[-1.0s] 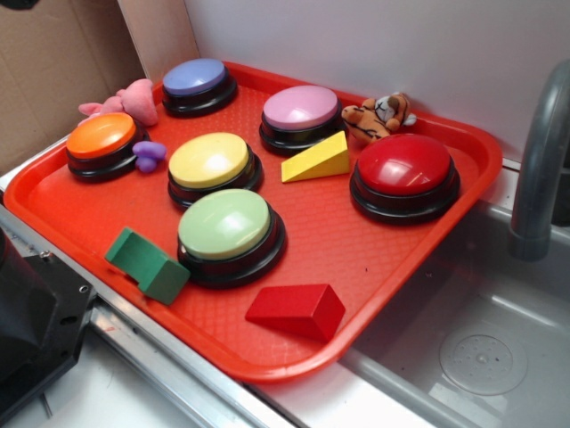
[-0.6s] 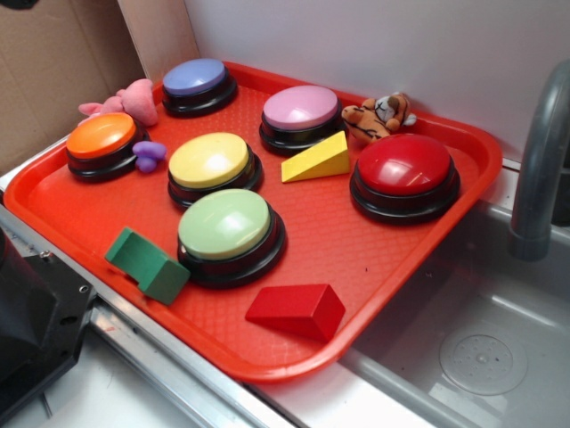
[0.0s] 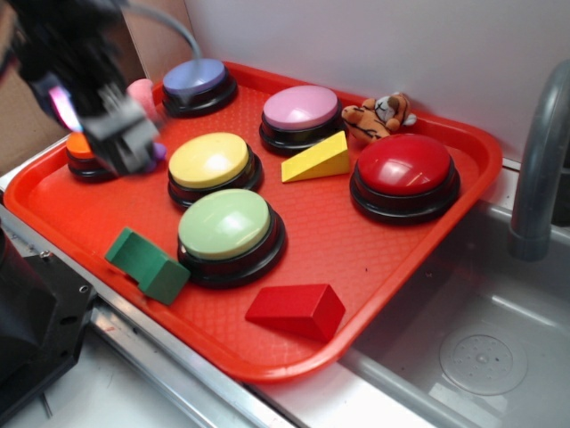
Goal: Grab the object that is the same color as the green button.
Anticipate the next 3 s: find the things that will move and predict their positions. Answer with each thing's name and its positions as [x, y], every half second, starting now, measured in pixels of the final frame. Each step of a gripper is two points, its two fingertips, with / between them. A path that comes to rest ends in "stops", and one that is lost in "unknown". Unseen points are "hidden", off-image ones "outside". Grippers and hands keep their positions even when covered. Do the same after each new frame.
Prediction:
green wooden block: [147, 266] [147, 266] [150, 268] [158, 275] [165, 276] hidden hidden
robot's right gripper: [83, 127]/[128, 157] [121, 228]/[177, 261] [130, 272]/[189, 306] [156, 287]/[200, 314] [166, 284]/[193, 300] [155, 188]/[180, 195] [115, 53]/[139, 58]

